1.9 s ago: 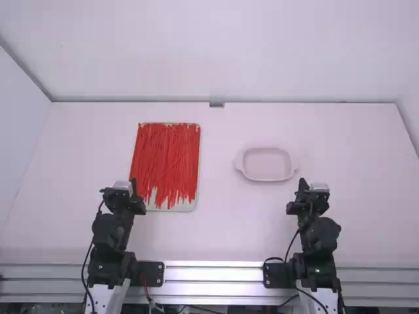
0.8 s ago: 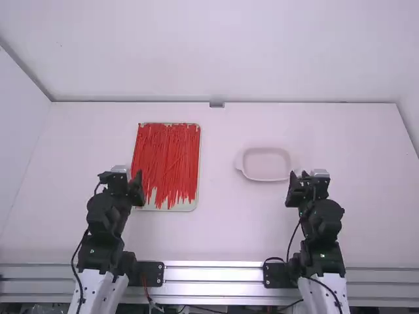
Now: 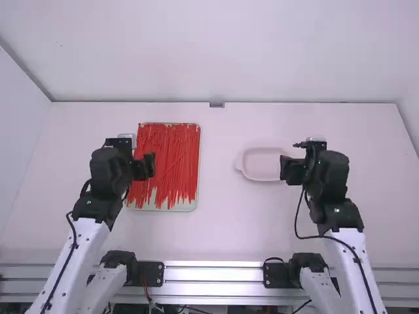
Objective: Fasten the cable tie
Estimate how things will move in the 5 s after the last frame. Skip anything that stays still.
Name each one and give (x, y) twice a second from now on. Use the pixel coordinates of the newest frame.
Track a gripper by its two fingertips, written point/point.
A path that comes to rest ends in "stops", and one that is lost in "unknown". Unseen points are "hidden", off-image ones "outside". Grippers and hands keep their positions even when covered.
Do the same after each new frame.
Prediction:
robot's left gripper: (132, 153)/(155, 153) (137, 155)/(163, 152) (143, 154)/(163, 148) (138, 161)/(165, 158) (135, 151)/(163, 149) (141, 136)/(167, 135) (145, 129)/(170, 128) (150, 127)/(173, 126) (156, 127)/(176, 127) (160, 128)/(175, 128) (163, 129)/(174, 129)
robot's right gripper: (279, 156)/(303, 155) (273, 151)/(301, 151) (269, 157)/(296, 158) (271, 160)/(297, 162) (245, 160)/(270, 153) (234, 146)/(258, 138) (232, 154)/(257, 146) (232, 154)/(257, 146) (232, 154)/(257, 147) (231, 156)/(256, 150) (230, 153)/(255, 146)

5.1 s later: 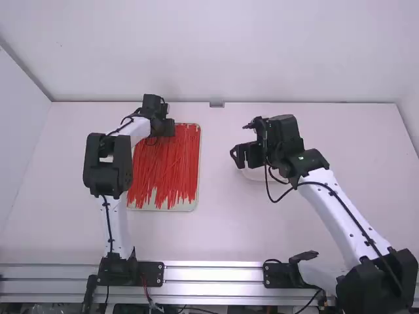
robot's left gripper: (163, 129)/(175, 129) (163, 129)/(174, 129) (163, 129)/(172, 129) (163, 131)/(172, 131) (163, 130)/(170, 130) (161, 131)/(166, 130) stops

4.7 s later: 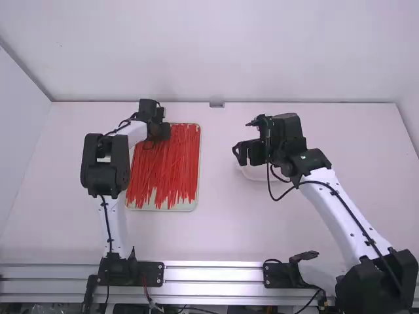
red cable tie: (153, 162) (154, 149) (155, 136) (154, 125) (151, 125) (151, 132) (141, 142) (132, 159) (140, 171) (168, 158) (191, 144)
robot's left gripper: (164, 133)/(167, 133) (165, 133)/(165, 133) (162, 117)/(163, 117) (158, 89)/(158, 89) (150, 80)/(151, 80) (161, 93)/(162, 93) (150, 99)/(151, 99) (127, 105)/(129, 105) (134, 125)/(135, 125) (161, 110)/(162, 110) (198, 102)/(199, 102)
robot's right gripper: (233, 149)/(258, 143) (233, 149)/(258, 143) (233, 149)/(258, 143) (232, 145)/(257, 138) (232, 145)/(257, 139) (229, 147)/(254, 140) (229, 149)/(254, 142) (228, 149)/(252, 142) (217, 147)/(238, 137) (196, 144)/(214, 128) (190, 137)/(207, 124)

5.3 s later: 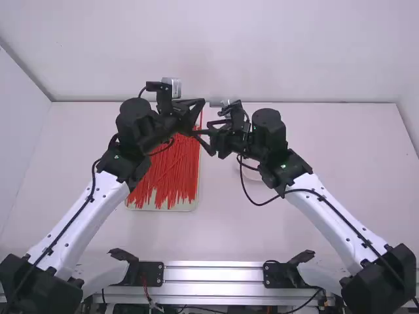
red cable tie: (200, 143) (202, 143) (209, 144) (220, 140) (219, 135) (205, 136) (205, 136) (204, 136) (203, 128) (201, 116) (199, 123)
robot's left gripper: (202, 101)/(203, 101) (205, 100)/(206, 100) (204, 102)/(207, 103) (187, 93)/(205, 106) (201, 102)/(204, 129) (202, 107)/(201, 127) (202, 114)/(201, 123) (201, 116)/(201, 116) (201, 105)/(201, 105) (198, 72)/(198, 72) (194, 79)/(194, 79)
robot's right gripper: (193, 133)/(206, 125) (198, 130)/(201, 128) (205, 128)/(205, 128) (217, 126)/(217, 126) (214, 125)/(214, 125) (200, 129)/(200, 129) (200, 129)/(200, 129) (199, 129)/(199, 129) (196, 146)/(203, 112) (204, 151)/(212, 117) (209, 151)/(214, 114)

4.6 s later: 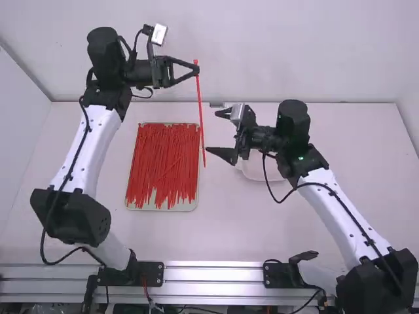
red cable tie: (201, 113) (198, 125) (196, 137) (195, 141) (195, 140) (194, 139) (195, 137) (195, 135) (196, 133) (198, 137) (199, 140)
robot's left gripper: (198, 69)/(198, 69) (194, 82)/(194, 82) (194, 93)/(194, 93) (194, 95)/(194, 95) (194, 95)/(194, 95) (192, 94)/(192, 94) (191, 93)/(191, 93) (191, 92)/(191, 92) (191, 93)/(191, 93) (192, 100)/(192, 100) (195, 108)/(195, 108)
robot's right gripper: (207, 149)/(215, 115) (208, 153)/(211, 116) (199, 163)/(195, 132) (198, 167)/(193, 139) (193, 175)/(187, 150) (193, 171)/(191, 161) (193, 168)/(192, 164) (194, 165)/(194, 165) stops

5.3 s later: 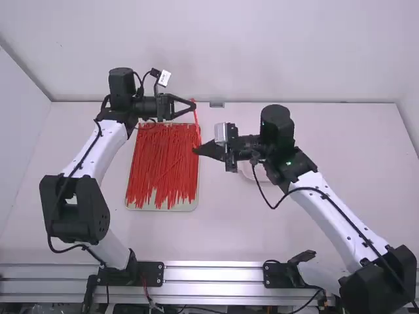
red cable tie: (199, 138) (196, 137) (196, 132) (195, 125) (197, 121) (198, 116) (200, 118) stops
robot's left gripper: (195, 106)/(195, 106) (195, 105)/(195, 105) (195, 106)/(195, 106) (196, 101)/(196, 101) (198, 100)/(198, 100) (199, 98)/(199, 98) (203, 100)/(203, 100) (203, 103)/(203, 103) stops
robot's right gripper: (193, 152)/(193, 152) (188, 153)/(188, 153) (192, 133)/(192, 133) (192, 130)/(192, 130) (193, 128)/(193, 128) (195, 122)/(195, 122) stops

